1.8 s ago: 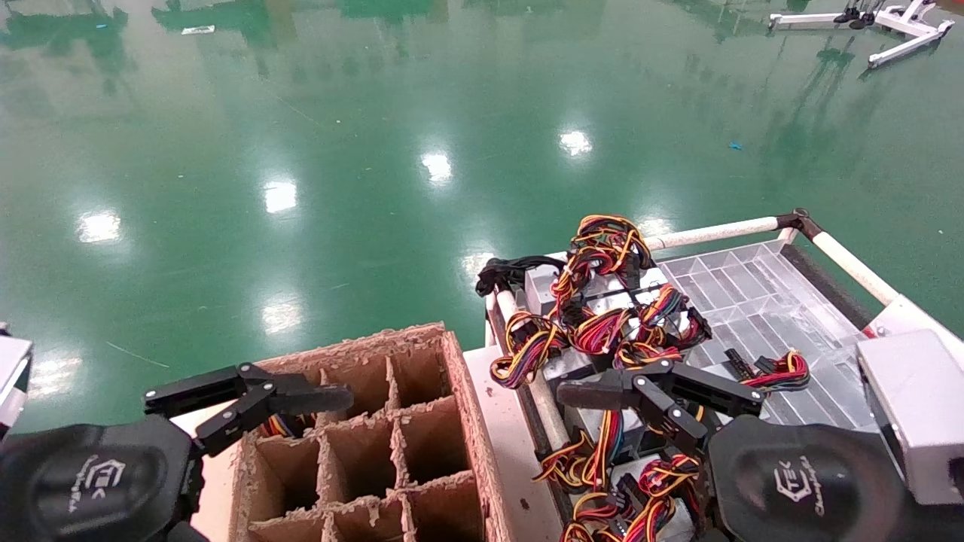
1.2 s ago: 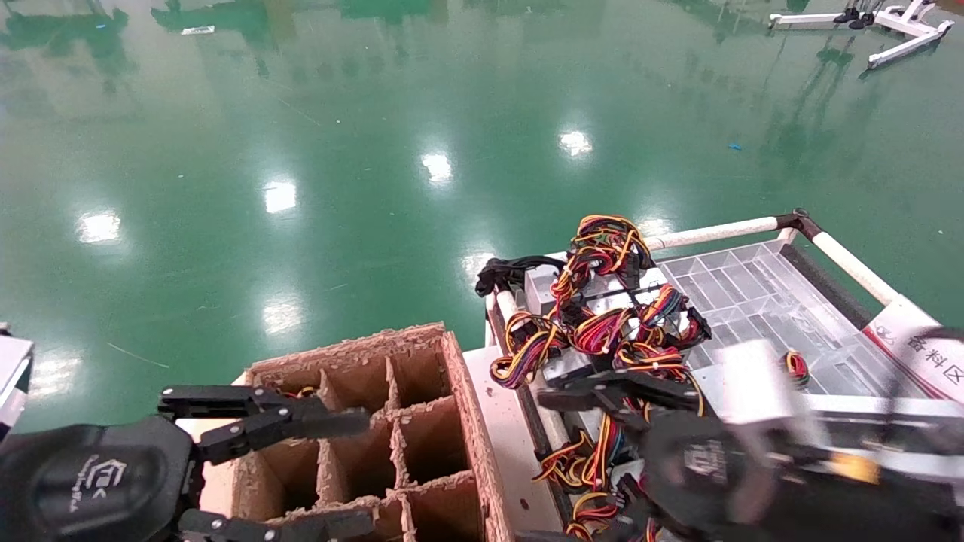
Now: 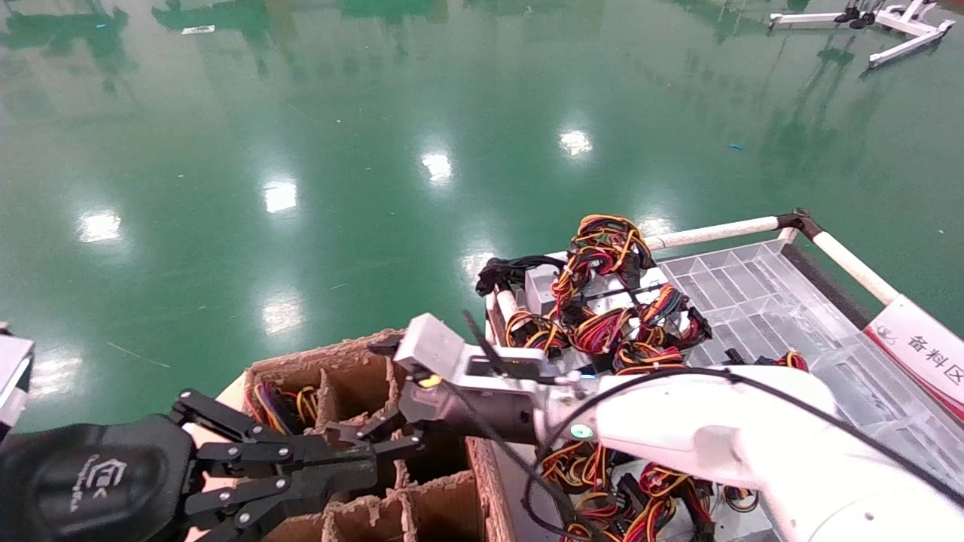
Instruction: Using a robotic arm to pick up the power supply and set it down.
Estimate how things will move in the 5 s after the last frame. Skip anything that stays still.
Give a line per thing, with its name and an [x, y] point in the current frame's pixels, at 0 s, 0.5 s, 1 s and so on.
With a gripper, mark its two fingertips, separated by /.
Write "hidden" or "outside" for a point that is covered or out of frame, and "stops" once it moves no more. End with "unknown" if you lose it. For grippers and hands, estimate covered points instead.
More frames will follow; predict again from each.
robot's left gripper: [374, 468]/[374, 459] [373, 483]/[372, 446] [362, 523]/[362, 416] outside/[349, 396] outside/[344, 392] stops
robot's right gripper: [336, 437]/[365, 370] [287, 444]/[323, 376] [250, 464]/[292, 395] [249, 470]/[284, 412] [258, 460]/[280, 424] [262, 461]/[282, 427] [271, 455]/[281, 437] [280, 433]/[282, 429] [282, 413]/[286, 407] [280, 425]/[298, 400] [256, 451]/[294, 399]

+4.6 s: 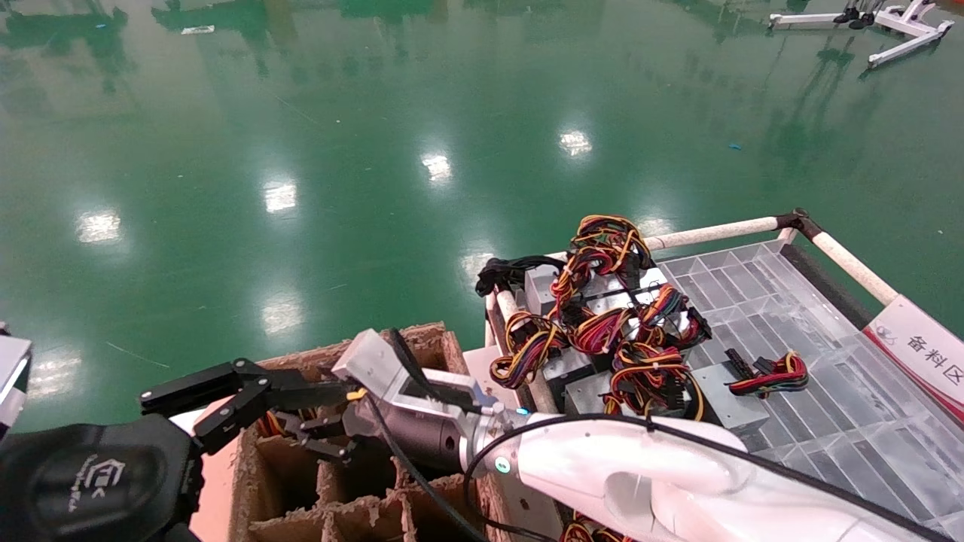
grey power supply with coloured cables: [292, 422] [292, 422] [292, 422] [292, 422] [292, 422] [292, 422] [293, 418] [296, 400] [291, 361] [271, 297] [352, 233]
robot's right gripper: [278, 430]/[299, 400] [252, 453]/[292, 397] [246, 456]/[293, 391] [248, 456]/[294, 393] [252, 454]/[286, 407] [258, 449]/[273, 429] [264, 426]/[268, 421] [280, 376]/[283, 373] [260, 322]/[264, 320] [226, 228]/[230, 226] [303, 150]/[306, 147]

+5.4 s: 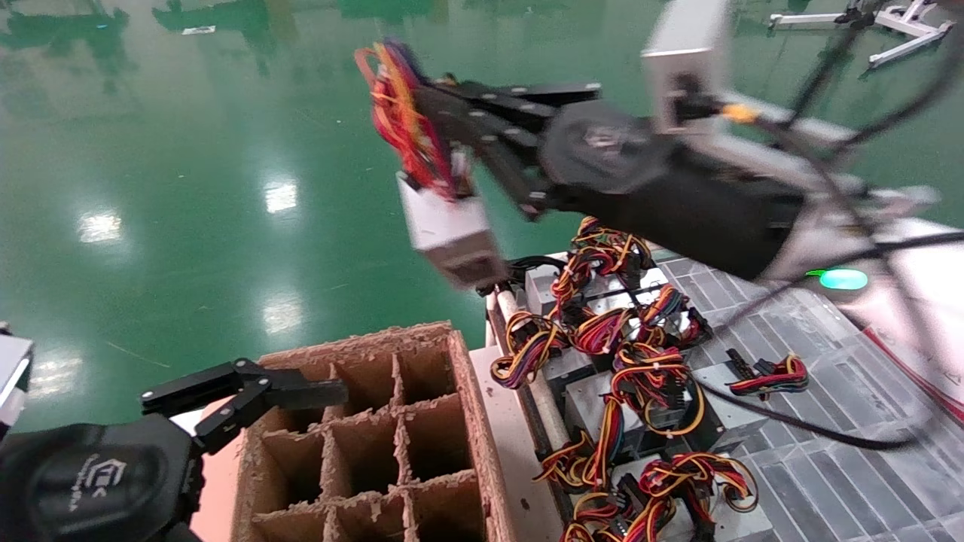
grey power supply with coloured cables: [438, 184] [553, 256] [663, 259] [782, 349] [857, 407] [848, 470] [809, 462] [788, 459] [768, 457] [761, 464] [755, 471]
robot's right gripper: [421, 124]/[424, 120] [553, 132]/[556, 127] [694, 171]/[696, 167] [838, 260]/[841, 255] [936, 342]/[939, 338] [900, 427]/[902, 424] [812, 399]/[814, 397] [765, 367]/[767, 365] [779, 416]/[781, 414] [790, 452]/[793, 450] [777, 426]/[788, 416]

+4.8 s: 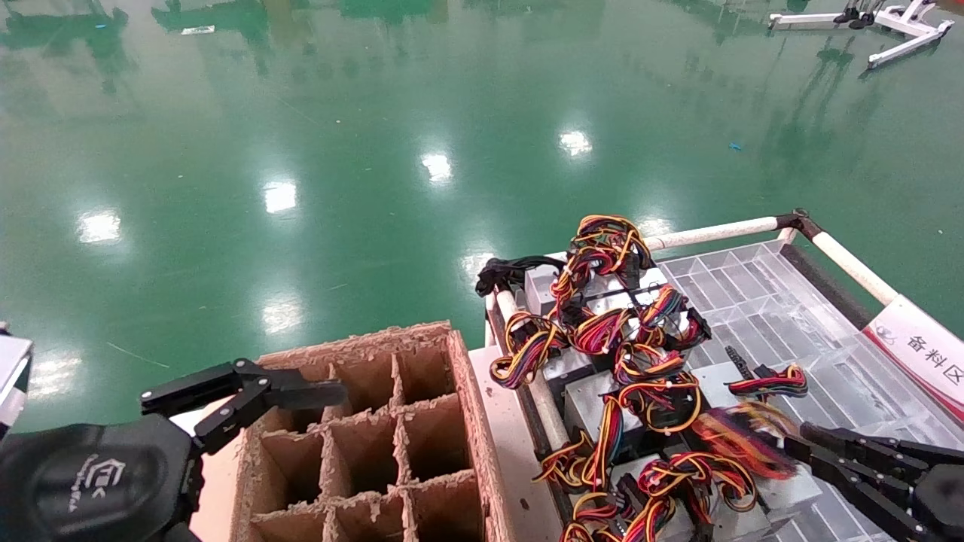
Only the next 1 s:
robot's right gripper: [785, 443]/[791, 438] [748, 403]/[767, 381] [670, 411]/[693, 355]

